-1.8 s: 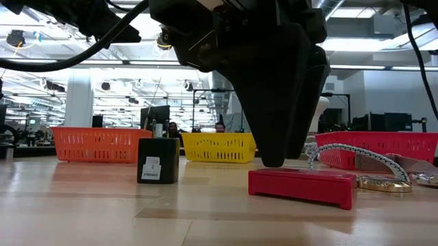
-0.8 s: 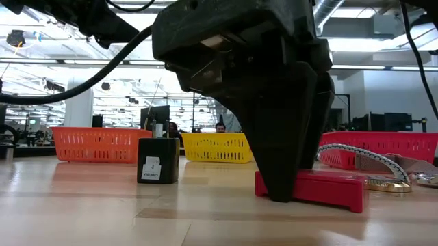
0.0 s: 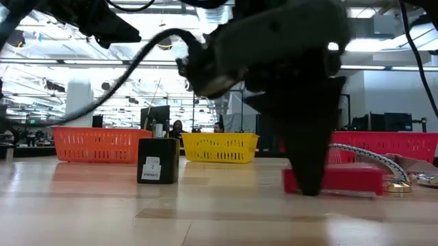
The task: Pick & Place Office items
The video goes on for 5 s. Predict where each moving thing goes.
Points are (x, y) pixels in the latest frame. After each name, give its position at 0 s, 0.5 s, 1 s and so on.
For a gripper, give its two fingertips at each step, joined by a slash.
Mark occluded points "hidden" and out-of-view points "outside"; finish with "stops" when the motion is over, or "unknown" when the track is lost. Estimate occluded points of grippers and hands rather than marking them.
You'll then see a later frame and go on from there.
red rectangular block: (333, 180) (327, 66) (313, 12) (385, 47) (377, 107) hidden hidden hidden hidden hidden hidden
robot's left gripper: (141, 39)/(139, 35) (144, 43)/(142, 39) (144, 43)/(143, 40) (144, 43)/(143, 39) (145, 42)/(144, 37) (146, 40)/(144, 36) (148, 44)/(147, 40) (163, 27)/(158, 19) (181, 18)/(173, 5) (172, 85)/(158, 73) (188, 129)/(167, 119)
robot's right gripper: (305, 186)/(306, 176) (307, 73)/(306, 78) (297, 16)/(295, 29) (367, 55)/(367, 57) (363, 125)/(369, 126) (358, 144)/(368, 140) (351, 120)/(359, 121) (341, 39)/(330, 53) (326, 25)/(313, 41) (315, 41)/(306, 54) (315, 41)/(306, 54)

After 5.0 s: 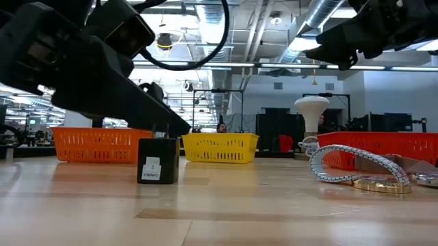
black power adapter: (158, 159) (158, 159) (159, 159) (162, 110) (164, 74) hidden hidden hidden hidden hidden hidden
gold watch with white band: (360, 170) (360, 170) (360, 170) (360, 170) (360, 170) (360, 170) (360, 170) (360, 170) (360, 170) (356, 170) (321, 168)
robot's left gripper: (188, 129)/(167, 119) (186, 158)/(166, 155) (184, 157)/(171, 155) (189, 136)/(182, 133) (157, 72)/(157, 65) (126, 118)/(129, 114) (128, 116)/(130, 111) (129, 113)/(132, 108) (131, 109)/(134, 103) stops
robot's right gripper: (315, 41)/(306, 54) (315, 41)/(306, 54) (315, 40)/(306, 55) (315, 41)/(306, 55) (315, 41)/(306, 56) (315, 41)/(306, 56) (311, 42)/(304, 60) (323, 47)/(313, 74) (364, 26)/(344, 79) (387, 123)/(384, 165) (329, 143)/(335, 180)

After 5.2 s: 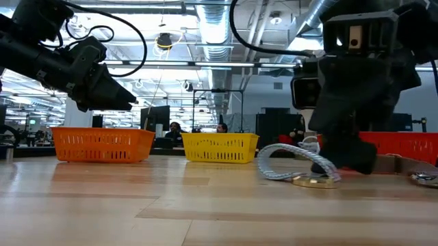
gold watch with white band: (299, 167) (295, 167) (289, 168) (279, 165) (275, 157) (250, 141) (229, 117) (233, 124) (227, 135) hidden hidden
robot's right gripper: (309, 132)/(312, 171) (307, 132)/(309, 171) (285, 127)/(288, 161) (266, 113)/(265, 158) (279, 150)/(279, 164) (226, 125)/(227, 127) (210, 87)/(210, 87) (221, 110)/(222, 111) (227, 120)/(231, 125) (234, 122)/(239, 130) (277, 82)/(278, 96)

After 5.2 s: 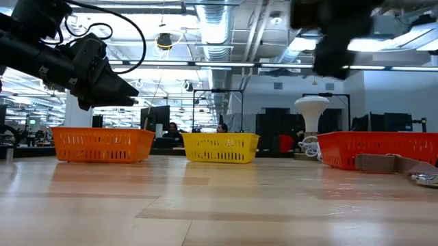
small teal and white item: hidden hidden hidden hidden hidden hidden hidden hidden hidden (436, 88) (301, 82)
robot's left gripper: (135, 102)/(138, 94) (136, 99)/(139, 91) (136, 98)/(140, 89) (137, 97)/(140, 88) (137, 97)/(140, 88) (137, 96)/(141, 86) (137, 96)/(141, 86) (137, 96)/(141, 86) (138, 95)/(141, 84) (138, 94)/(142, 83) (139, 71)/(134, 52)
robot's right gripper: (322, 58)/(319, 76) outside outside outside outside outside outside outside outside outside (312, 106)/(302, 105)

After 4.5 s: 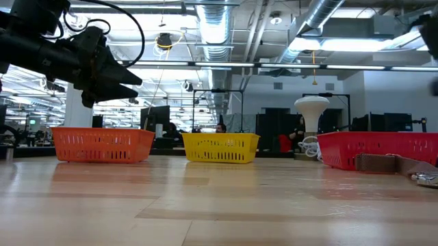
small teal and white item: (436, 88) (301, 82) (233, 83) (214, 87) (212, 86) (208, 85) (204, 86) (200, 91) (167, 95) (114, 108) (95, 126)
robot's left gripper: (138, 94)/(142, 83) (139, 71)/(134, 52) (145, 79)/(145, 62) (188, 77)/(195, 60) (205, 95)/(215, 79) (206, 97)/(217, 78) (209, 94)/(216, 82) (208, 96)/(214, 85) (183, 97)/(189, 89) (121, 110)/(125, 105) (104, 132)/(109, 128)
robot's right gripper: outside (312, 106)/(302, 105) (212, 94)/(218, 92) (212, 99)/(217, 94) (212, 98)/(217, 94) (204, 93)/(210, 89) (199, 90)/(205, 86) (206, 89)/(212, 85) (230, 92)/(233, 86) (230, 95)/(231, 93) (235, 95)/(233, 99)

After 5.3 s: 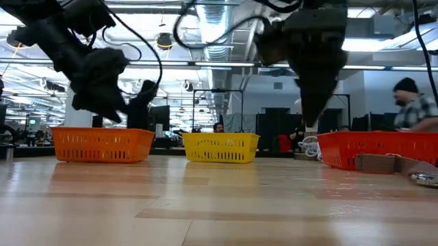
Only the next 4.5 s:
silver watch with tan strap: (402, 169) (402, 169) (402, 169) (402, 169) (402, 169) (395, 169) (359, 157) (250, 106) (235, 111) (215, 130)
robot's left gripper: (119, 124)/(125, 116) (143, 102)/(149, 92) (145, 101)/(149, 90) (145, 100)/(150, 90) (146, 99)/(151, 88) (147, 98)/(151, 87) stops
robot's right gripper: (306, 122)/(307, 127) outside/(435, 120) outside (422, 137)/(436, 142) (405, 169)/(422, 173) (397, 179)/(410, 182) (362, 170)/(363, 171) (224, 78)/(224, 78) (225, 97)/(226, 97) (206, 115)/(209, 116)

